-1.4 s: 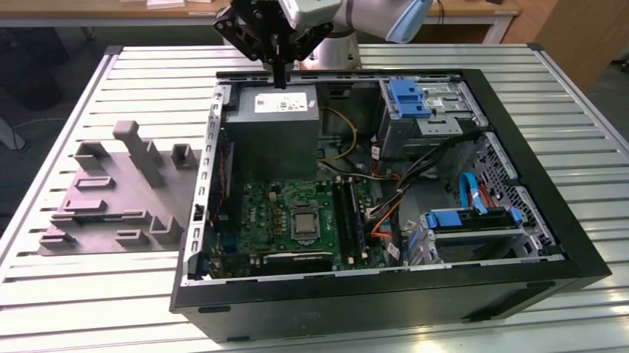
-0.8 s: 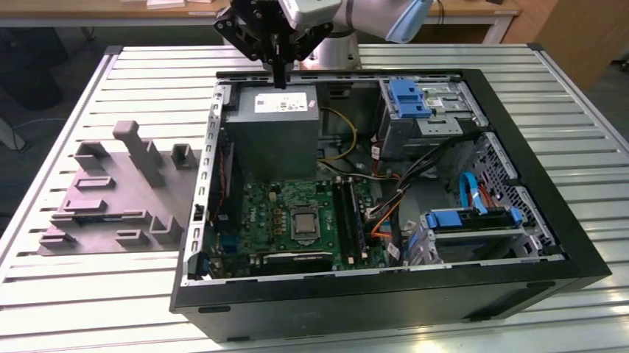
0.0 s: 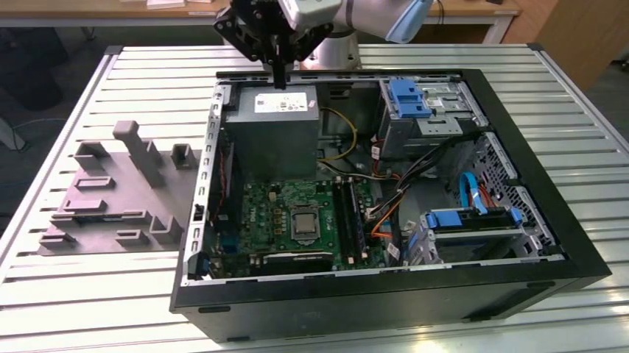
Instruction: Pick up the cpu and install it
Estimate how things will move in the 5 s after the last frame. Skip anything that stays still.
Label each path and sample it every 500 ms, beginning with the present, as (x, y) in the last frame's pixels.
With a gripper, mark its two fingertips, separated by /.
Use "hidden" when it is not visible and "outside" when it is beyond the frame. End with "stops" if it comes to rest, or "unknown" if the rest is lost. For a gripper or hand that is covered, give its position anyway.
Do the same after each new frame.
gripper: (283, 89)/(282, 89) (283, 91)/(282, 91) (283, 92)/(282, 92) (282, 94)/(282, 94) (282, 96)/(282, 96) (282, 96)/(281, 97) (281, 98)/(281, 98) (282, 102)/(281, 102) (281, 104)/(281, 104) stops

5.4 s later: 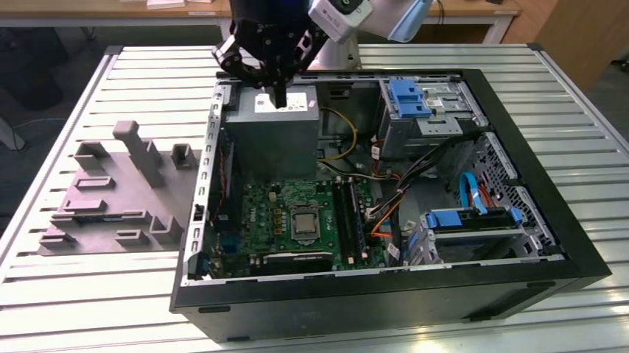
gripper: (281, 108)/(280, 108) (280, 108)/(280, 108) (280, 109)/(279, 109) (279, 109)/(279, 110) (279, 112)/(278, 112) (279, 115)/(278, 115) (278, 116)/(278, 116) (288, 118)/(288, 118) (302, 120)/(301, 120) (303, 122)/(303, 123) (302, 126)/(302, 127)

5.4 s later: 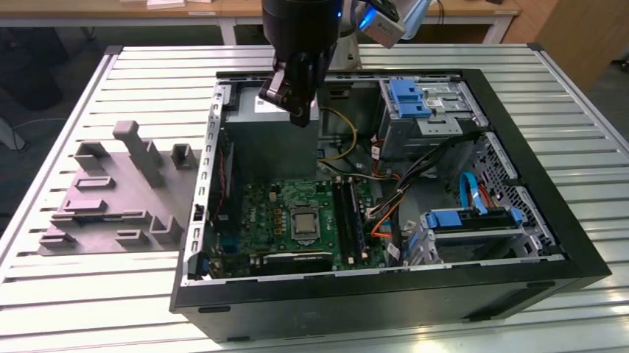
gripper: (302, 126)/(302, 127) (302, 126)/(302, 127) (302, 127)/(302, 127) (303, 132)/(303, 133) (303, 135)/(303, 136) (308, 140)/(308, 140) (311, 143)/(311, 143) (311, 145)/(311, 145) stops

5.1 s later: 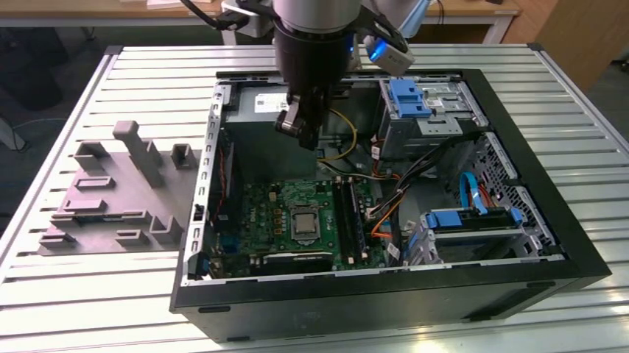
gripper: (312, 150)/(312, 150) (319, 154)/(319, 155) (324, 159)/(324, 159) (326, 166)/(325, 167) (328, 170)/(328, 170) (328, 170)/(328, 170) (328, 170)/(328, 170) (328, 172)/(328, 172) (328, 178)/(328, 178) stops

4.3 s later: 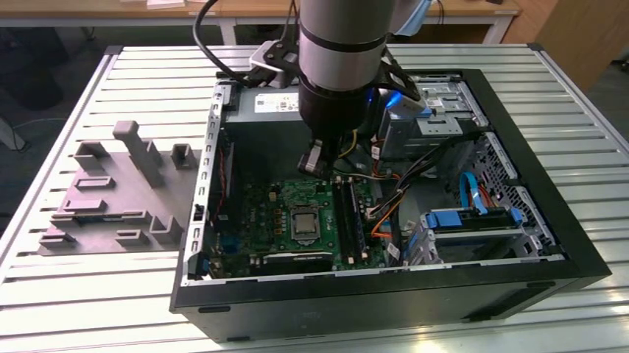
gripper: (328, 180)/(328, 180) (328, 181)/(328, 181) (327, 184)/(327, 184) (327, 187)/(327, 187) (328, 187)/(327, 187) (328, 187)/(327, 187) (327, 187)/(327, 187) (328, 190)/(328, 190) (329, 193)/(329, 194) (329, 197)/(329, 197) (329, 199)/(329, 199)

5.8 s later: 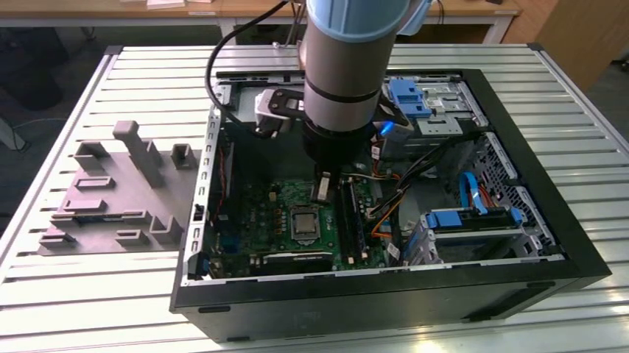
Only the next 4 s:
gripper: (329, 201)/(329, 202) (329, 204)/(329, 204) (329, 206)/(329, 207) (329, 210)/(329, 210) (329, 213)/(329, 213) (329, 216)/(329, 217) (329, 220)/(329, 220) (329, 223)/(329, 223) (329, 225)/(329, 225)

